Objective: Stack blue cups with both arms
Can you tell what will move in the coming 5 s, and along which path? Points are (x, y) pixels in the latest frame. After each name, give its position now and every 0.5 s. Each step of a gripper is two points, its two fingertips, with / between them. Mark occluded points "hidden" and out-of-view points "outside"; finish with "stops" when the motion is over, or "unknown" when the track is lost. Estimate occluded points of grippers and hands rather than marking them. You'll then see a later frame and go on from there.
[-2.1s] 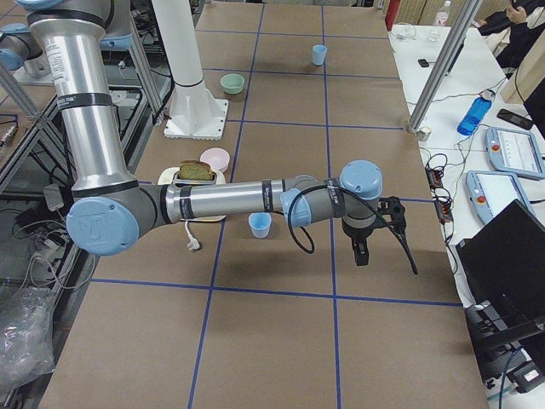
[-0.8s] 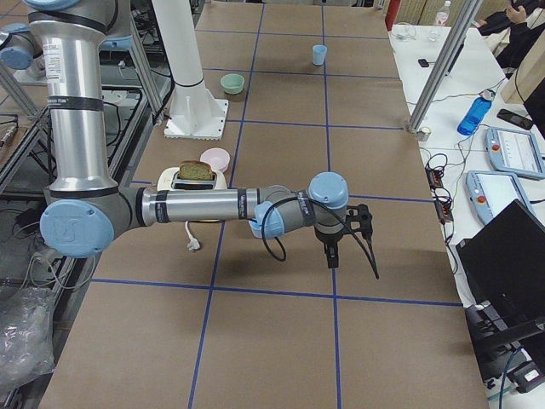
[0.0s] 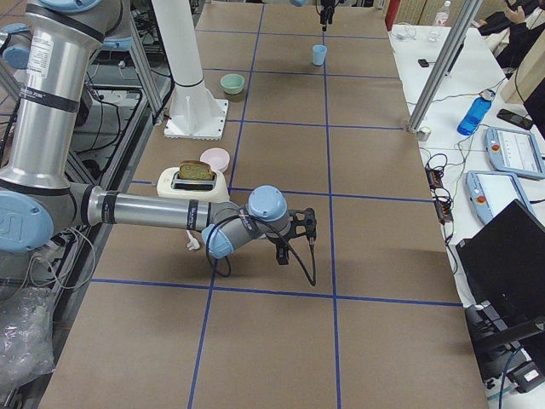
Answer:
robot's left gripper: (330, 25)/(324, 31) (329, 30)/(324, 37) (328, 34)/(322, 41) (327, 39)/(321, 45) (327, 42)/(321, 49) (325, 47)/(321, 51) (323, 51)/(322, 51) (323, 50)/(323, 51) (323, 50)/(323, 50) (325, 49)/(325, 49) (328, 51)/(328, 51)
robot's right gripper: (285, 230)/(286, 257) (274, 221)/(275, 247) (266, 220)/(267, 245) (260, 219)/(260, 245) (256, 221)/(257, 246) (252, 222)/(253, 247) (250, 223)/(251, 249) (256, 223)/(257, 248) (264, 222)/(265, 246) stops

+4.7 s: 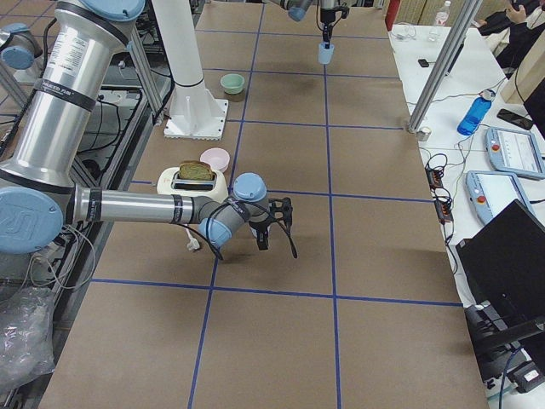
light blue cup: (260, 225) (261, 225) (262, 225) (263, 225) (264, 225) (269, 215) (283, 199) (304, 178) (316, 164) (320, 159) (320, 156)
light blue cup: (325, 54) (327, 56) (328, 58) (327, 60) (327, 62) (321, 73) (312, 87) (299, 101) (291, 110) (287, 114) (286, 114)
robot's left gripper: (327, 49)/(327, 49) (328, 52)/(328, 53) (329, 53)/(329, 53) (329, 53)/(329, 54) (328, 57)/(328, 57) (323, 66)/(323, 66) (312, 84)/(312, 84) (298, 98)/(298, 98) (291, 105)/(290, 106) stops
robot's right gripper: (265, 222)/(266, 245) (264, 222)/(265, 245) (263, 227)/(264, 244) (263, 234)/(263, 237) (263, 231)/(263, 232) (267, 221)/(267, 222) (284, 208)/(284, 209) (305, 185)/(305, 186) (317, 169)/(317, 170) (319, 167)/(319, 168) (319, 164)/(319, 165)

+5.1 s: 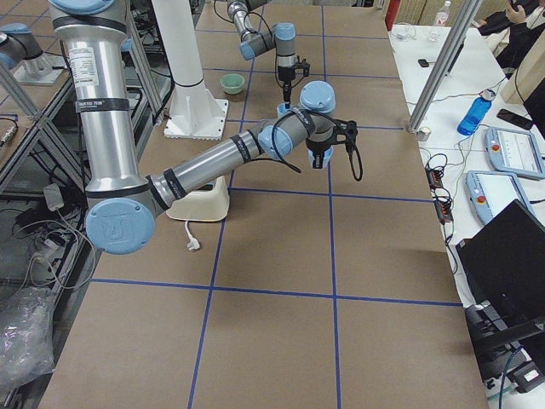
light blue cup: (320, 155) (322, 127) (318, 106) (310, 101) (302, 96) (297, 93) (295, 90) (292, 94) (289, 97) stops
robot's left gripper: (288, 105)/(287, 108) (295, 89)/(293, 96) (313, 64)/(310, 70) (323, 45)/(318, 51) (326, 35)/(321, 41) (327, 30)/(322, 36) (327, 22)/(322, 28) (328, 16)/(322, 21) (329, 10)/(324, 15) stops
robot's right gripper: (320, 161)/(320, 162) (322, 130)/(322, 131) (315, 111)/(315, 112) (307, 104)/(306, 105) (297, 101)/(297, 102) (297, 92)/(296, 92) (293, 92)/(293, 93) (287, 96)/(287, 97) (284, 102)/(284, 103) stops

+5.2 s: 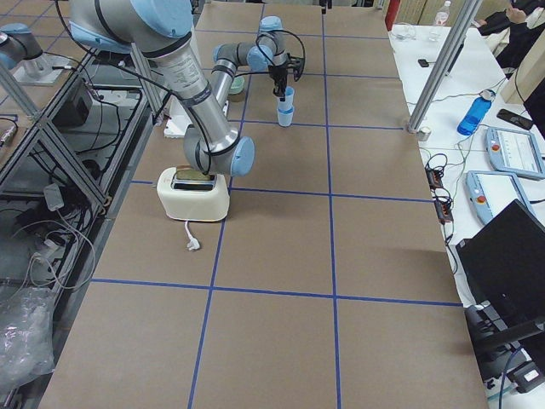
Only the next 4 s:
light blue cup: (285, 99) (286, 105) (286, 110) stops
robot's left gripper: (329, 9)/(324, 14) (329, 10)/(324, 15) (330, 9)/(324, 14) (331, 2)/(325, 7) outside/(326, 1) stops
robot's right gripper: (283, 101)/(283, 102) (285, 100)/(285, 101) (292, 91)/(288, 103) (314, 92)/(311, 108) (336, 125)/(339, 143) (346, 180)/(353, 204) (338, 221)/(346, 249) (337, 239)/(345, 268) (339, 248)/(347, 277)

